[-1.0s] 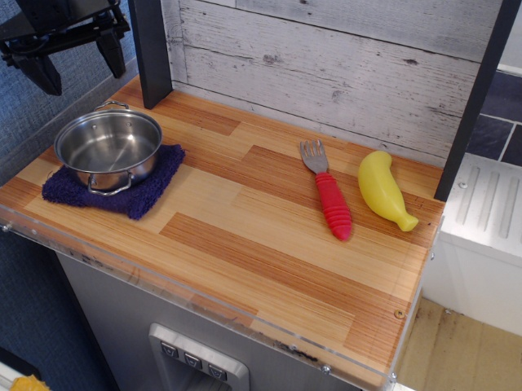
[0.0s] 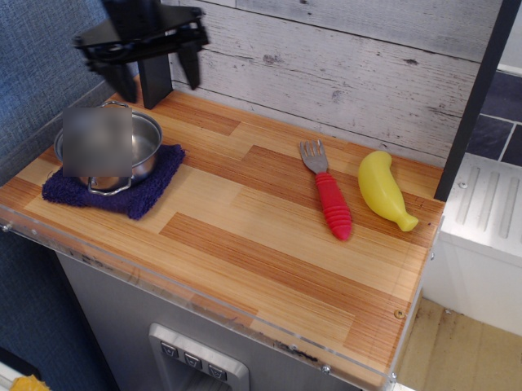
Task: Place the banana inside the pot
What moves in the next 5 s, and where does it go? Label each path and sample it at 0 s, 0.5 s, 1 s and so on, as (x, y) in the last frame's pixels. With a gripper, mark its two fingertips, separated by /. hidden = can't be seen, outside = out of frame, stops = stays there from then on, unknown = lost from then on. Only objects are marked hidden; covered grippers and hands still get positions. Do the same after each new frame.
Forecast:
yellow toy banana: (383, 190) (383, 190) (383, 190) (382, 190) (373, 189) (360, 185) (348, 191) (355, 138) (299, 68) (197, 54) (117, 80)
red-handled fork: (328, 191) (328, 191) (328, 191) (328, 191) (329, 191) (324, 193) (312, 201) stops
black robot gripper: (132, 102)/(195, 88) (229, 129)/(289, 121) (294, 152)/(353, 150) (324, 167)/(380, 173) (338, 179)/(391, 190) (338, 187)/(378, 195) (327, 196)/(365, 204) (333, 141)/(374, 148) (276, 75)/(320, 78) (174, 61)/(218, 65) (93, 88)/(139, 91)

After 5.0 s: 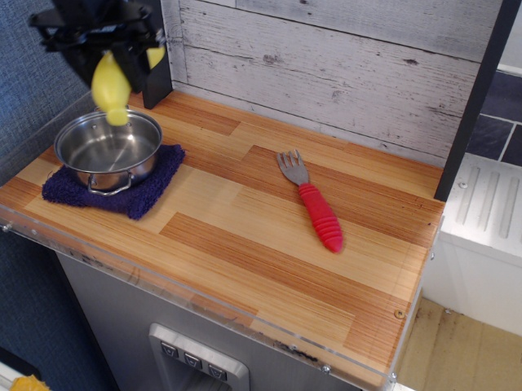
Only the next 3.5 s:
yellow toy banana: (117, 80) (103, 107) (100, 135) (102, 140) (107, 144) stops
black robot gripper: (93, 88)/(139, 91) (80, 114)/(123, 116) (79, 142)/(119, 143) (80, 148)/(122, 149) (79, 156)/(135, 156) (80, 152)/(139, 152) (87, 90)/(148, 87) (93, 66)/(154, 64)

